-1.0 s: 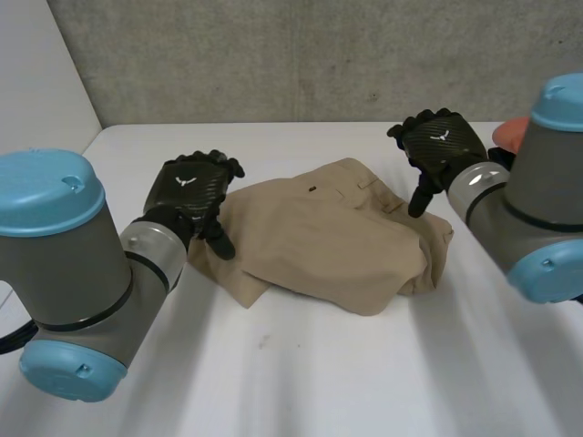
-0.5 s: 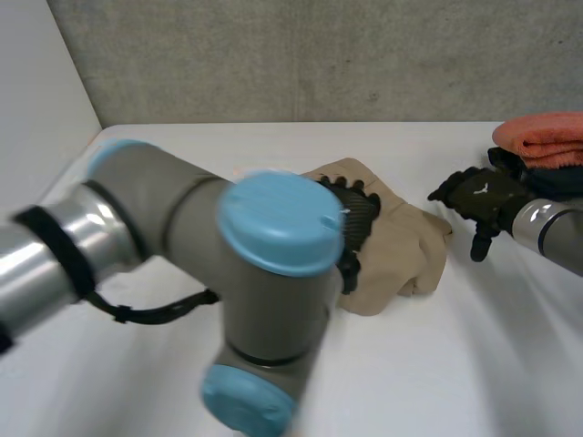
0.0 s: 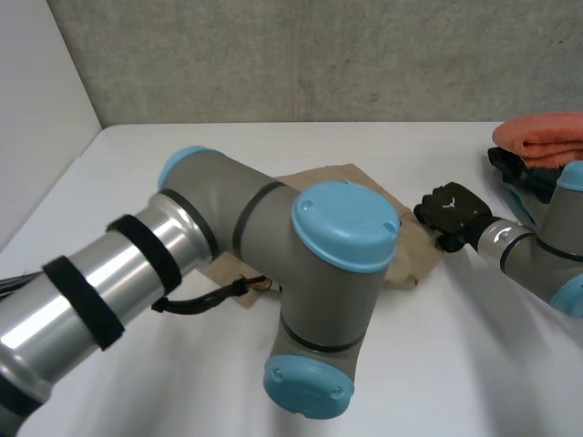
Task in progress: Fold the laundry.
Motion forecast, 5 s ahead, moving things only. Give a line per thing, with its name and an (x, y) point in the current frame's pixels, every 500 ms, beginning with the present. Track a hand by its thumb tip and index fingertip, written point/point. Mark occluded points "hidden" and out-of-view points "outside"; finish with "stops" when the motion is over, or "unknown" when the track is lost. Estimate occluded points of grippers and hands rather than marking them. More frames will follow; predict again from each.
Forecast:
tan shorts: (319, 237) (361, 123) (335, 184) (309, 245) (305, 255) (302, 254) (299, 251) (302, 252) (334, 284) (332, 102) (308, 160)
left black-gloved robot hand: (363, 280)/(380, 250) (279, 48)/(281, 21) (240, 87)/(236, 34) (200, 125)/(190, 48) (187, 205)/(207, 122) (207, 330)/(239, 253) (221, 386)/(257, 320) (221, 347)/(253, 298) (194, 346)/(240, 296) (196, 5)/(206, 0) (194, 130)/(195, 102)
right black-gloved robot hand: (441, 245)/(420, 218) (536, 30)/(515, 18) (464, 73)/(449, 28) (391, 117)/(383, 38) (424, 189)/(389, 117) (431, 253)/(395, 200) (430, 280)/(396, 241) (430, 269)/(398, 237) (473, 334)/(429, 304) (465, 33)/(456, 15) (417, 147)/(406, 114)

